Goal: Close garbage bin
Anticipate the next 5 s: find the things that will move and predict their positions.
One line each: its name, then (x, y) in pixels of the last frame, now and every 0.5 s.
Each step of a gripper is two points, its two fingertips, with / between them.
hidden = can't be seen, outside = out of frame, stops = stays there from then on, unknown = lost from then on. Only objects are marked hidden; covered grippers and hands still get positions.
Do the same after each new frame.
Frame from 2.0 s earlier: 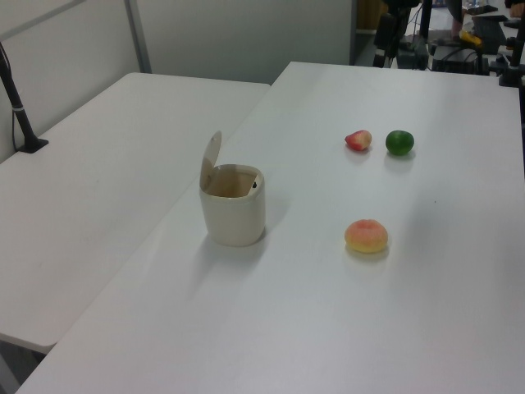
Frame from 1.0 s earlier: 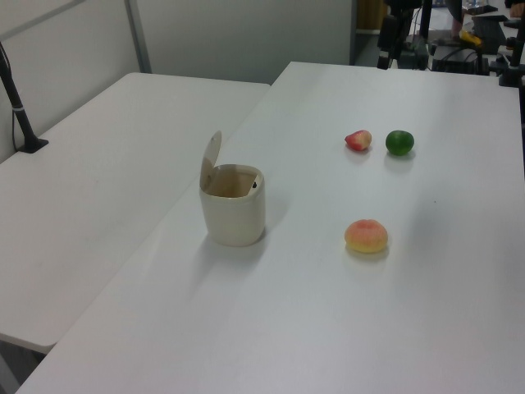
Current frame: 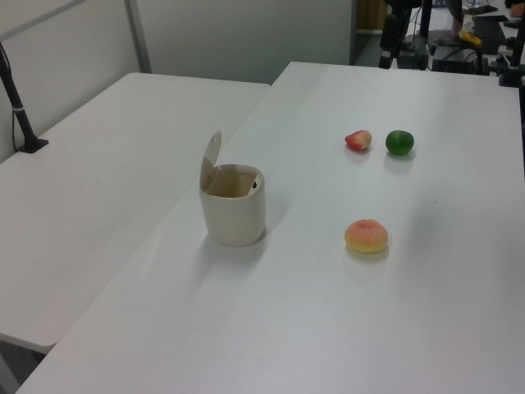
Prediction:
gripper: (392, 58)/(384, 69) (393, 57)/(386, 67) (389, 67)/(387, 70) (381, 70)/(381, 70) (348, 70)/(348, 70) (303, 73)/(303, 73) (256, 86)/(256, 86) (225, 99)/(225, 99) (207, 110)/(207, 110) (203, 128)/(203, 128) (206, 134)/(206, 134)

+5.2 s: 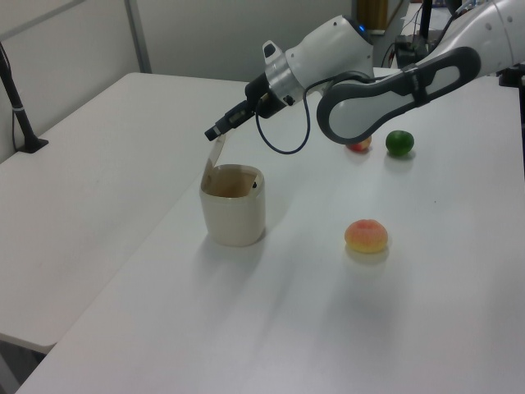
cream garbage bin lid: (212, 161) (219, 166) (227, 174) (232, 181) stops
gripper: (209, 136)/(208, 136) (222, 150)/(222, 150) (238, 164)/(238, 164) (248, 178)/(248, 178) (249, 178)/(249, 178) (249, 178)/(249, 178) (253, 163)/(253, 163) (308, 120)/(303, 124) (379, 65)/(362, 74) (415, 43)/(398, 50) (400, 44)/(386, 54)

